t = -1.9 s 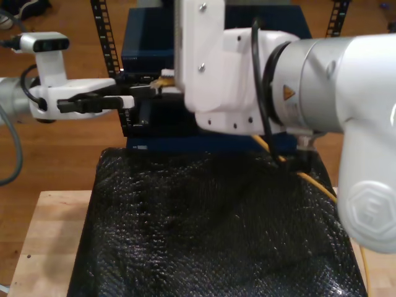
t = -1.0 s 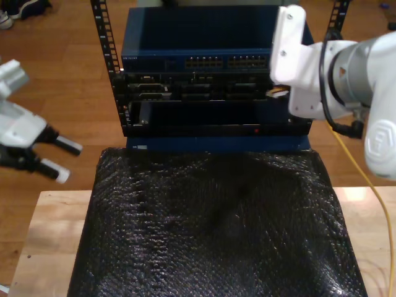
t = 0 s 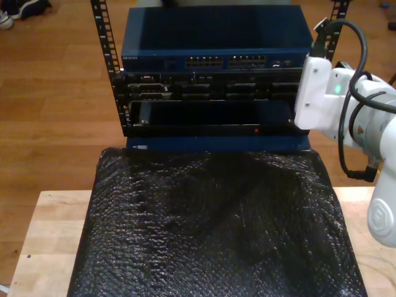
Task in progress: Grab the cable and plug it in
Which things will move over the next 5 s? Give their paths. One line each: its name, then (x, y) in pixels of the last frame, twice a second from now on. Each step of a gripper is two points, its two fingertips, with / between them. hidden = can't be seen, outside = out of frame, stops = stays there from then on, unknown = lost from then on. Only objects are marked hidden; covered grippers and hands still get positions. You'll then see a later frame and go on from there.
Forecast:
yellow ethernet cable: (380, 181) (381, 181) (381, 181) (380, 182) (379, 184) (377, 188) (378, 190) (382, 189) (375, 185) (368, 180) (362, 176)
robot's right gripper: (318, 92)/(320, 86) (321, 91)/(322, 85) (320, 94)/(322, 88) (319, 98)/(321, 92) (320, 103)/(321, 98) (318, 106)/(319, 100) (321, 106)/(322, 101) (330, 101)/(331, 95) (317, 102)/(319, 96) (313, 93)/(314, 88) (316, 82)/(317, 77)

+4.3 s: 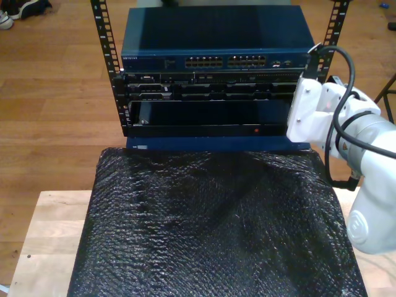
yellow ethernet cable: (370, 182) (364, 177) (358, 173) (354, 171) (349, 171) (346, 172) (343, 170) (338, 169) (332, 170) (330, 171) (329, 171)
robot's right gripper: (311, 100)/(312, 94) (316, 84)/(318, 79) (292, 78)/(293, 73) (282, 67)/(282, 62) (288, 71)/(289, 67) (288, 77)/(288, 73) (283, 75)/(283, 71) (275, 68)/(276, 65) (269, 73)/(270, 70) (264, 75)/(265, 71) (262, 75)/(263, 71)

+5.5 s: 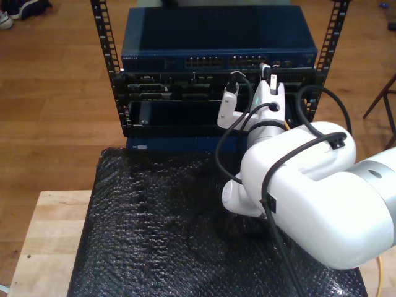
robot's right gripper: (266, 75)/(267, 71) (268, 72)/(269, 69) (269, 70)/(270, 66) stops

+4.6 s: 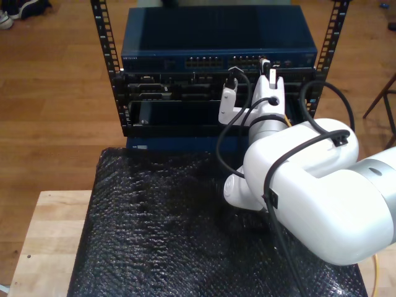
robot's right gripper: (266, 69)/(267, 66) (267, 68)/(268, 64) (266, 65)/(267, 62) (263, 68)/(264, 64) (265, 69)/(266, 65) (263, 67)/(264, 64) (262, 67)/(263, 63) (261, 70)/(262, 62) (259, 78)/(262, 59) (267, 89)/(272, 60) (290, 99)/(298, 59)

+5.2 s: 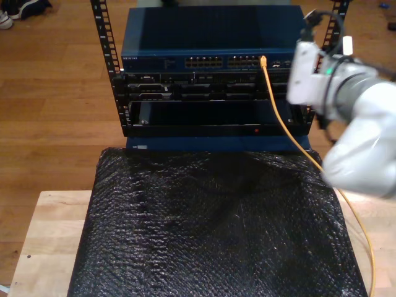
robot's right gripper: (317, 98)/(325, 56) (391, 100)/(388, 58) outside outside outside outside outside outside outside stops

